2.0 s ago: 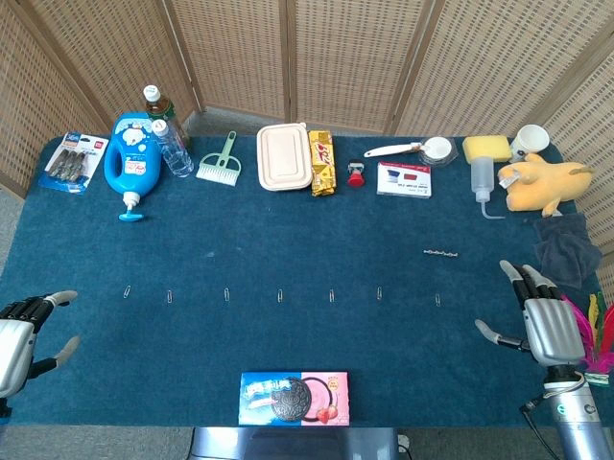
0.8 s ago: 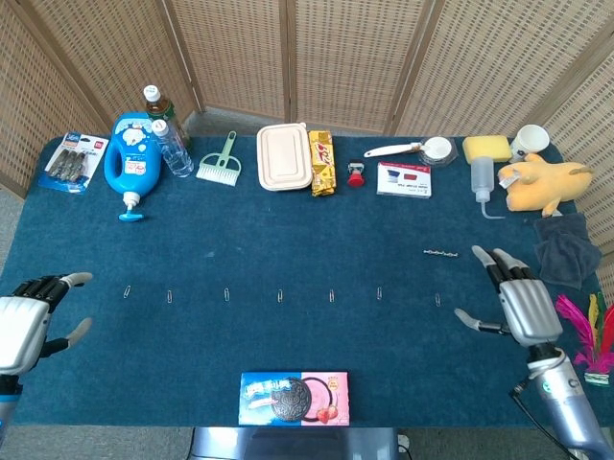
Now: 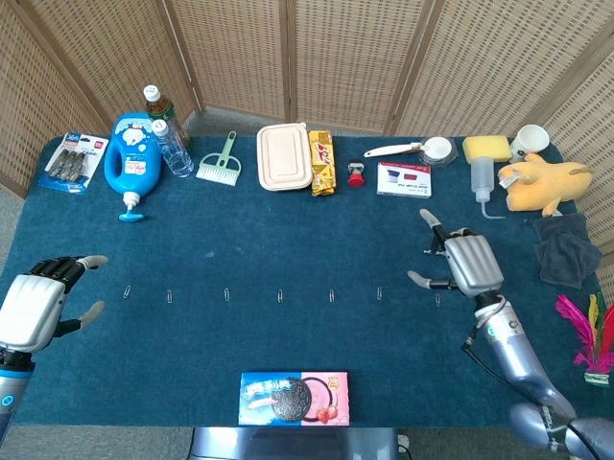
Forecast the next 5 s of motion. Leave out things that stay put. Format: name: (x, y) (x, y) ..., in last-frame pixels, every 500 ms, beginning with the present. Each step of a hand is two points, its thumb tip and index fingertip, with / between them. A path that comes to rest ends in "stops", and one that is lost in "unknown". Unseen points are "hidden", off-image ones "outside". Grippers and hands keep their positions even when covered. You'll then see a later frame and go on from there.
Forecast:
right robot hand: (409, 273)/(421, 211) (411, 261)/(423, 204) (411, 260)/(424, 202) (410, 257)/(424, 201) (412, 259)/(425, 203) (418, 242)/(427, 192) (415, 242)/(424, 227) (414, 246)/(426, 237) (419, 248)/(427, 225) (425, 251)/(430, 231) (426, 252)/(430, 239)

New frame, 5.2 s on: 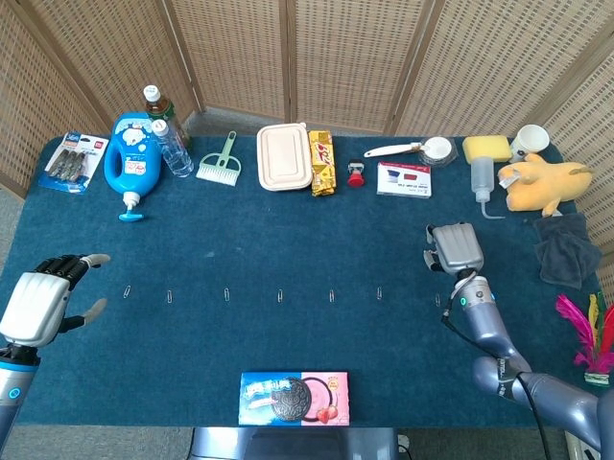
silver beaded magnetic rod: (440, 253) (440, 253) (440, 253) (440, 253) (440, 251) (441, 251) (442, 252) (440, 252) (436, 260) (432, 276) (428, 286)
right robot hand: (426, 252)/(430, 241) (427, 252)/(431, 244) (431, 254)/(435, 247) (435, 254)/(438, 248) (437, 253)/(439, 248) (439, 253)/(440, 248) (441, 254)/(441, 249) (437, 253)/(438, 249) (433, 261)/(433, 256) (429, 276)/(429, 270) (426, 286)/(425, 280)

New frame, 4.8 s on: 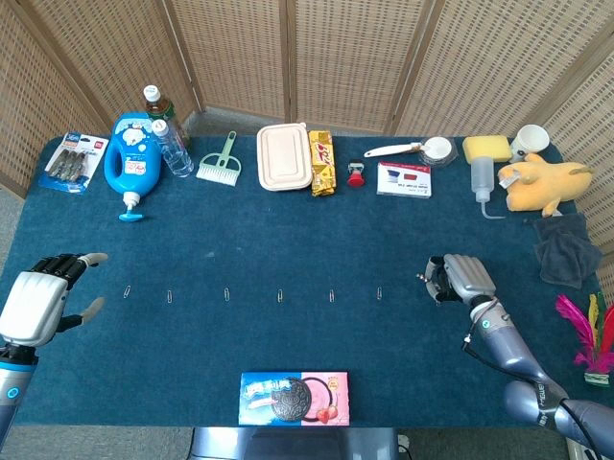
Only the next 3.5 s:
silver beaded magnetic rod: (430, 283) (428, 290) (431, 291) (427, 279) (421, 259) (430, 236) (416, 243) (416, 243)
metal paper clip: (437, 300) hidden hidden hidden hidden hidden (433, 249) (433, 249)
left robot hand: (103, 299)/(106, 256) (103, 297)/(106, 255) (103, 299)/(106, 257) (105, 300)/(109, 257) (91, 304)/(93, 260) (86, 307)/(89, 262) (90, 309)/(93, 264) (91, 333)/(94, 289)
right robot hand: (428, 283)/(427, 277) (426, 290)/(425, 284) (429, 291)/(428, 286) (424, 279)/(423, 273) (419, 259)/(418, 253) (427, 236)/(426, 230) (432, 239)/(435, 195) (465, 249)/(475, 199)

